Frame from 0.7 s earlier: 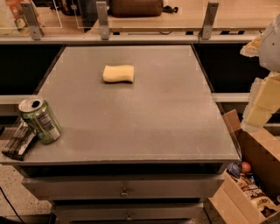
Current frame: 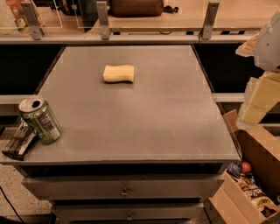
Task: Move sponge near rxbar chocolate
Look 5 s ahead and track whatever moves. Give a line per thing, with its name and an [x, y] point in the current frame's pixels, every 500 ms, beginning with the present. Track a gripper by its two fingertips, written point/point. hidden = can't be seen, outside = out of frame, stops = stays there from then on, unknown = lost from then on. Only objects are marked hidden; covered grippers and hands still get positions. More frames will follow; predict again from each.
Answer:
robot gripper with yellow fingers: [237, 53]/[241, 127] [215, 47]/[219, 110] [199, 42]/[203, 95] [193, 39]/[198, 88] [180, 37]/[186, 83] [163, 36]/[171, 79] [147, 34]/[156, 75] [136, 37]/[147, 77] [126, 40]/[137, 80] [122, 50]/[132, 84] [121, 64]/[126, 82]

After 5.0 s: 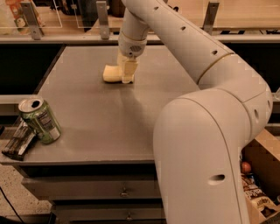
yellow sponge: [119, 74] [118, 75] [117, 76] [112, 76] [100, 73] [82, 79] [75, 81] [64, 86] [56, 91] [50, 96] [51, 99]
robot gripper with yellow fingers: [121, 64]/[126, 82] [120, 67]/[125, 81] [119, 70]/[124, 80] [115, 72]/[119, 79] [102, 70]/[108, 77] [85, 74]/[91, 81] [78, 77]/[84, 83] [68, 81]/[75, 88] [59, 85]/[67, 92] [52, 89]/[61, 96] [52, 93]/[61, 100]

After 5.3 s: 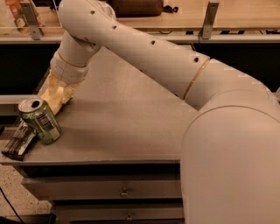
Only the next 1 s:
robot gripper with yellow fingers: [52, 95]/[63, 103] [39, 90]/[73, 108] [25, 76]/[85, 110]

